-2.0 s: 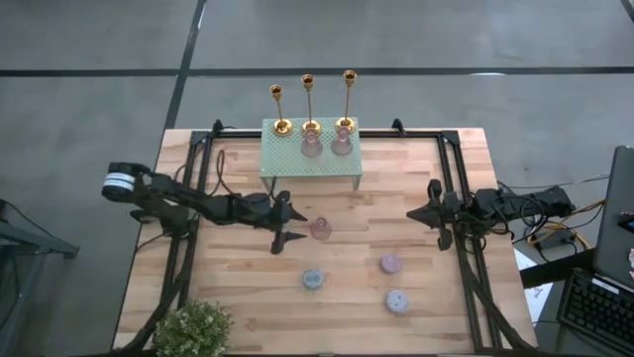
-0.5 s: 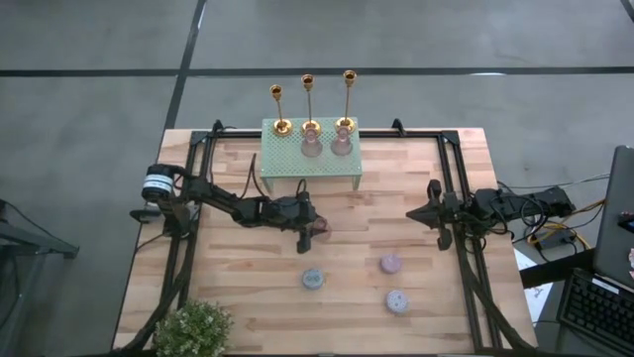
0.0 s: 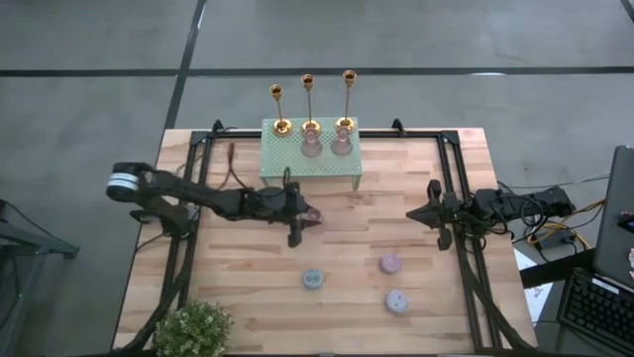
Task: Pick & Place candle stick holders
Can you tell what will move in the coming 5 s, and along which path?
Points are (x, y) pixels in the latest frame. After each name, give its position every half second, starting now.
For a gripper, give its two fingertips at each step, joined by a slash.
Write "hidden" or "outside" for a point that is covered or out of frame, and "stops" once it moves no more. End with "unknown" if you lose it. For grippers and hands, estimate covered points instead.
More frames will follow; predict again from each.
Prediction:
pink glass candlestick holder: (312, 218) (288, 172) (280, 147) (285, 145) (285, 145) (285, 146) (290, 154) stops
robot's left gripper: (321, 213)/(321, 222) (290, 159)/(295, 167) (280, 137)/(287, 143) (284, 133)/(291, 139) (284, 133)/(291, 138) (281, 133)/(294, 143) (281, 151)/(291, 166) (279, 177)/(286, 193) (286, 185)/(288, 189) (294, 162)/(294, 162) (292, 153)/(293, 153)

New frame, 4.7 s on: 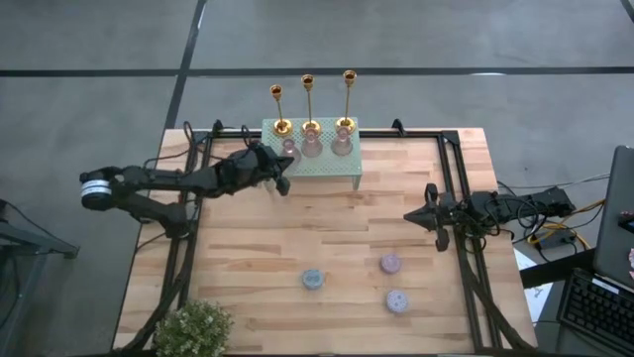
robot's left gripper: (294, 158)/(294, 158) (291, 149)/(291, 149) (296, 159)/(296, 159) (282, 195)/(282, 196) (262, 210)/(262, 210) stops
robot's right gripper: (404, 218)/(404, 218) (404, 218)/(404, 218) (405, 216)/(405, 216) (406, 220)/(406, 220) (397, 235)/(396, 231) (391, 254)/(392, 239) (391, 271)/(393, 248) (389, 273)/(391, 250) (390, 275)/(391, 254) (389, 273)/(390, 255) (380, 268)/(381, 249)

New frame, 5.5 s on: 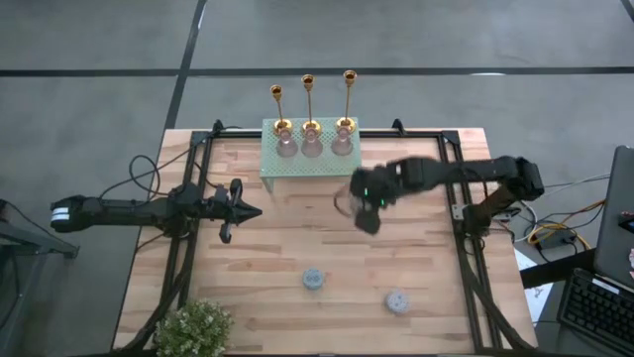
robot's right gripper: (359, 218)/(365, 200) (347, 182)/(357, 168) (342, 169)/(353, 156) (337, 168)/(349, 155) (337, 168)/(350, 154) (342, 172)/(355, 155) (363, 211)/(368, 187) (388, 282)/(387, 256) (405, 311)/(409, 284) (392, 287)/(395, 273) (376, 264)/(376, 264)

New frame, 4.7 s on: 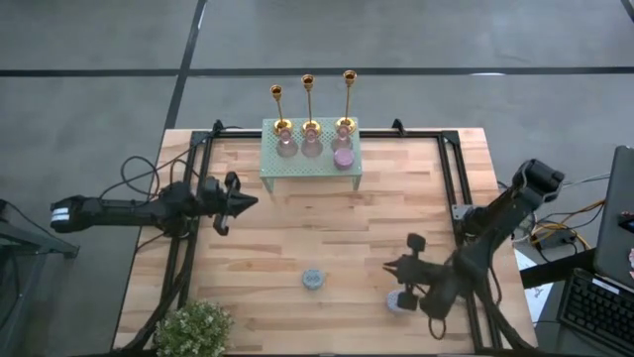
blue patterned candle tin: (312, 279) (312, 279) (312, 279) (312, 279) (312, 279) (314, 279) (314, 279) (320, 256) (319, 223) (315, 189) (311, 158)
robot's left gripper: (258, 200)/(258, 200) (270, 214)/(269, 220) (290, 235)/(286, 257) (311, 263)/(307, 288) (316, 264)/(313, 288) (315, 268)/(313, 290) (317, 270)/(315, 290) (325, 251)/(326, 271) (320, 189)/(329, 206) (310, 160)/(322, 173) (306, 152)/(319, 164)
robot's right gripper: (384, 268)/(385, 266) (383, 249)/(383, 249) (396, 226)/(396, 225) stops

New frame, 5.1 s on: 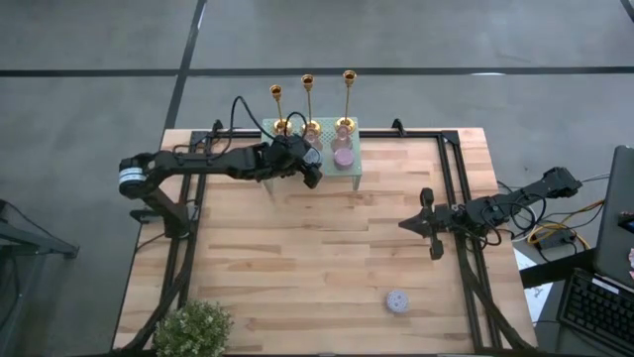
lavender patterned candle tin: (396, 301) (396, 301) (396, 301) (396, 301) (396, 301) (396, 301) (396, 301) (393, 301) (386, 300) (378, 298) (355, 292)
robot's left gripper: (306, 151)/(320, 164) (307, 151)/(321, 164) (307, 150)/(321, 164) (307, 150)/(322, 165) (312, 174)/(322, 197) (319, 217)/(326, 243) (333, 232)/(338, 258) (333, 233)/(339, 259) (333, 233)/(339, 259) (333, 235)/(339, 261) (333, 238)/(338, 264)
robot's right gripper: (398, 225)/(398, 225) (398, 225)/(398, 225) (398, 225)/(398, 225) (398, 225)/(398, 225) (398, 225)/(398, 225) (400, 224)/(400, 224) (404, 255)/(404, 255) (408, 288)/(408, 287) (412, 314)/(411, 302) (393, 306)/(393, 298) (367, 303)/(368, 297)

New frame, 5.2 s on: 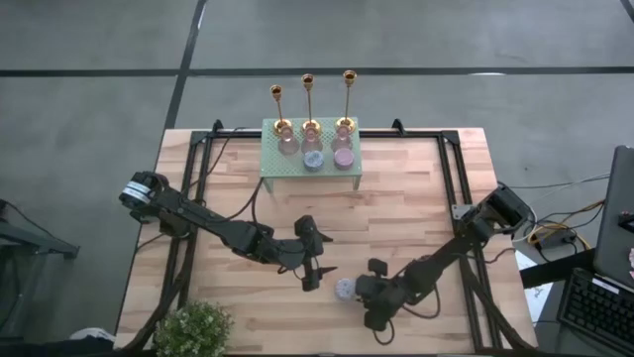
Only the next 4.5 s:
lavender patterned candle tin: (346, 290) (327, 285) (322, 285) (322, 286) (323, 286) (323, 287) (323, 284) (314, 251) (302, 197) (296, 170)
robot's left gripper: (333, 240)/(337, 267) (332, 251)/(332, 278) (322, 271)/(319, 298) (323, 273)/(322, 299) (327, 274)/(326, 299) (329, 274)/(328, 298) (331, 276)/(330, 297) (323, 245)/(326, 267) (298, 181)/(311, 197) (283, 159)/(298, 170)
robot's right gripper: (357, 300)/(357, 294) (336, 288)/(337, 282) (353, 282)/(353, 280) (379, 248)/(379, 248) (395, 233)/(395, 233) (400, 228)/(400, 228) (405, 222)/(405, 222) stops

